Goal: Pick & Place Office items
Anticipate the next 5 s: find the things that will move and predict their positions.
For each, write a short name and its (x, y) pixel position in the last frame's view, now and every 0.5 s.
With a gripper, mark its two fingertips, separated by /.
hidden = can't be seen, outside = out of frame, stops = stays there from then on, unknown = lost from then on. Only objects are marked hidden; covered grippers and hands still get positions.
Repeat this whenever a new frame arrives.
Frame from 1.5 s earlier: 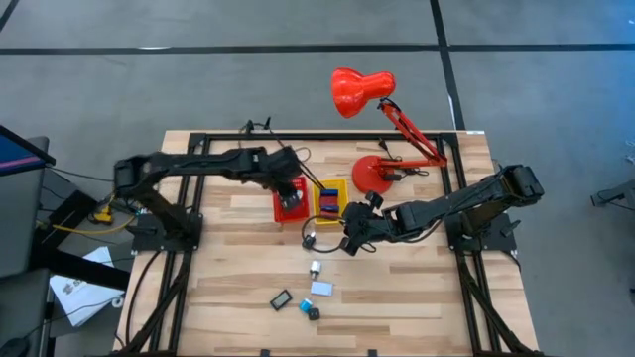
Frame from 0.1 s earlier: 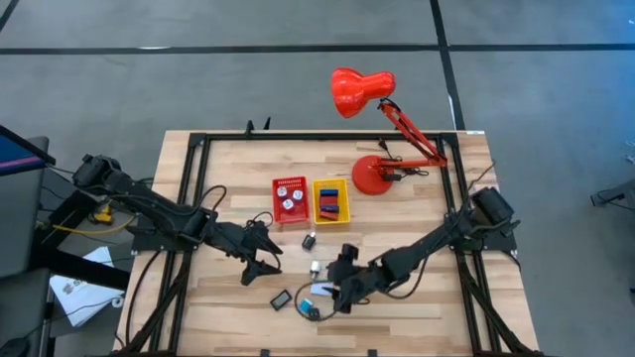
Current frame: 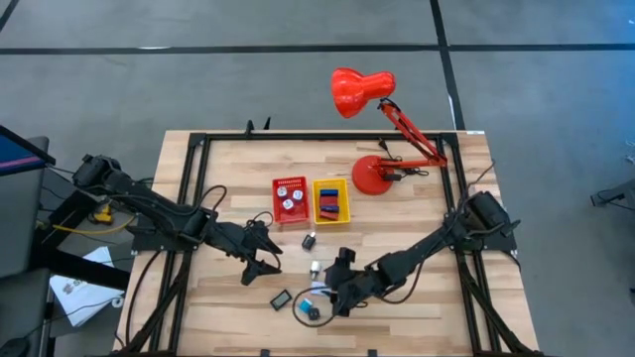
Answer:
pale blue rectangular box: (321, 289) (321, 289) (321, 289) (316, 281) (303, 245) (295, 241) (290, 242) (290, 239) (292, 237) (293, 234) (295, 228)
robot's left gripper: (282, 253)/(281, 271) (282, 253)/(281, 271) (281, 251)/(281, 269) (292, 239)/(288, 262) (291, 221)/(290, 246) (291, 224)/(289, 249) (290, 231)/(289, 244) (290, 236)/(289, 240) (288, 246)/(287, 252) (288, 238)/(288, 242) (291, 227)/(291, 231)
robot's right gripper: (322, 291)/(325, 273) (324, 299)/(325, 281) (327, 296)/(327, 287) (319, 286)/(319, 278) (308, 251)/(307, 246) (298, 247)/(298, 244) (294, 246)/(294, 244) (292, 241)/(292, 235) (292, 226)/(290, 214) (301, 213)/(302, 196) (304, 234)/(305, 216)

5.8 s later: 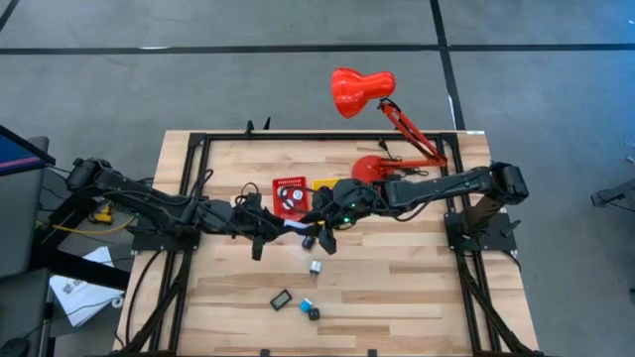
pale blue rectangular box: (295, 226) (294, 226) (302, 221) (327, 206) stops
robot's left gripper: (291, 224)/(292, 228) (291, 224)/(291, 229) (278, 215)/(279, 231) (263, 200)/(262, 220) (270, 207)/(271, 226) (273, 201)/(277, 220) (273, 193)/(278, 211) (274, 193)/(279, 211) (274, 193)/(279, 211) (274, 193)/(279, 211) (278, 213)/(278, 231)
robot's right gripper: (298, 233)/(299, 224) (298, 229)/(298, 226) (305, 223)/(305, 220) (329, 205)/(330, 202) (335, 197)/(336, 194) (332, 200)/(333, 197) (330, 201)/(331, 198) (327, 207)/(328, 204) (328, 210)/(329, 204) (319, 204)/(322, 194) (329, 237)/(331, 226)

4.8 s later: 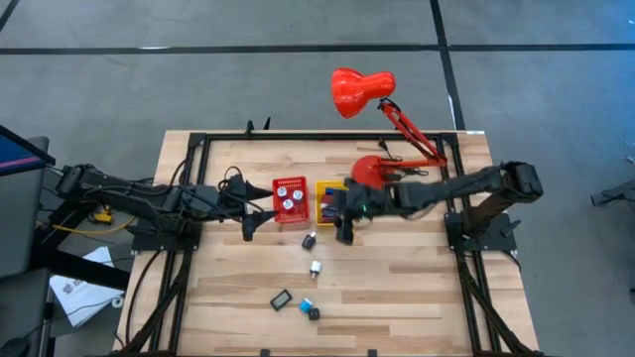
black rectangular box: (281, 299) (281, 299) (281, 299) (281, 300) (282, 300) (287, 303) (288, 298) (289, 280) (298, 249) (305, 242) (305, 244)
robot's left gripper: (274, 193)/(279, 211) (273, 265)/(269, 284) (279, 288)/(280, 309) (272, 293)/(276, 312) (275, 286)/(276, 303) (287, 290)/(282, 306) (287, 294)/(282, 305) (283, 272)/(281, 283) (288, 254)/(291, 259) (300, 247)/(301, 249) (300, 247)/(301, 249)
robot's right gripper: (323, 218)/(325, 207) (331, 244)/(333, 233) (334, 236)/(337, 225) (339, 236)/(342, 225) (337, 233)/(341, 223) (337, 233)/(340, 223) (336, 233)/(340, 223) (323, 237)/(324, 225) (316, 236)/(314, 222) (313, 246)/(311, 231) (306, 248)/(304, 241)

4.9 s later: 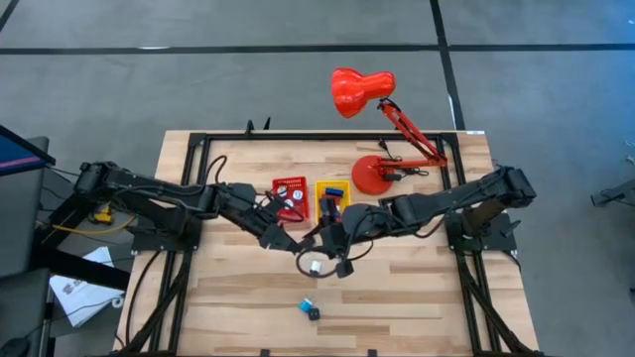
robot's right gripper: (307, 250)/(304, 240) (310, 246)/(310, 244) (309, 245)/(309, 244) (309, 242)/(309, 242) stops

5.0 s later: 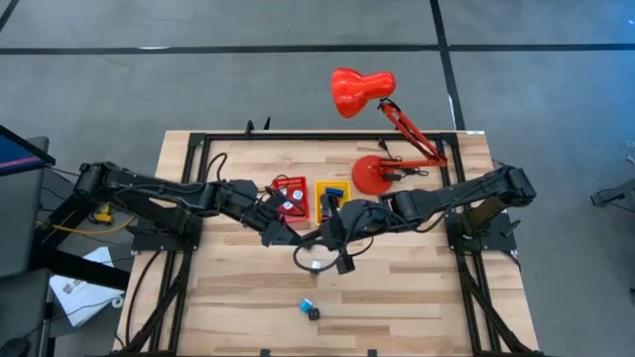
black rectangular box: (308, 238) (311, 237) (311, 237) (311, 236) (313, 232) (328, 215) (332, 207) stops
robot's left gripper: (302, 242)/(302, 245) (303, 241)/(303, 245) (304, 241)/(304, 243) (304, 240)/(305, 242) (305, 236)/(305, 242) (292, 201)/(286, 216) (292, 180)/(291, 197) (295, 175)/(297, 191) stops
robot's right gripper: (307, 238)/(307, 237) (313, 240)/(310, 220) (311, 245)/(308, 228) (312, 240)/(311, 236) (317, 233)/(317, 228) (339, 214)/(339, 210) (336, 203)/(336, 200) (331, 206)/(331, 203) stops

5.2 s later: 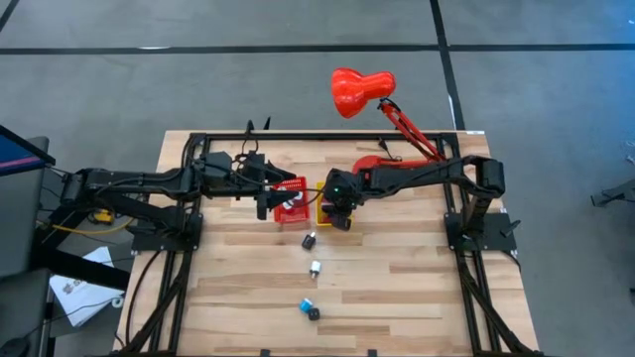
robot's left gripper: (297, 176)/(299, 192) (296, 177)/(299, 193) (296, 177)/(299, 193) (294, 184)/(297, 200) (289, 218)/(289, 236) (279, 266)/(278, 286) (296, 279)/(296, 301) (312, 273)/(312, 294) (314, 281)/(311, 301) (310, 292)/(303, 312) (310, 300)/(302, 319)
robot's right gripper: (333, 208)/(333, 206) (329, 210)/(329, 206) (329, 213)/(330, 206) (326, 207)/(330, 194) (334, 246)/(335, 231) (329, 254)/(329, 239) (330, 251)/(331, 236) (331, 251)/(333, 236) stops

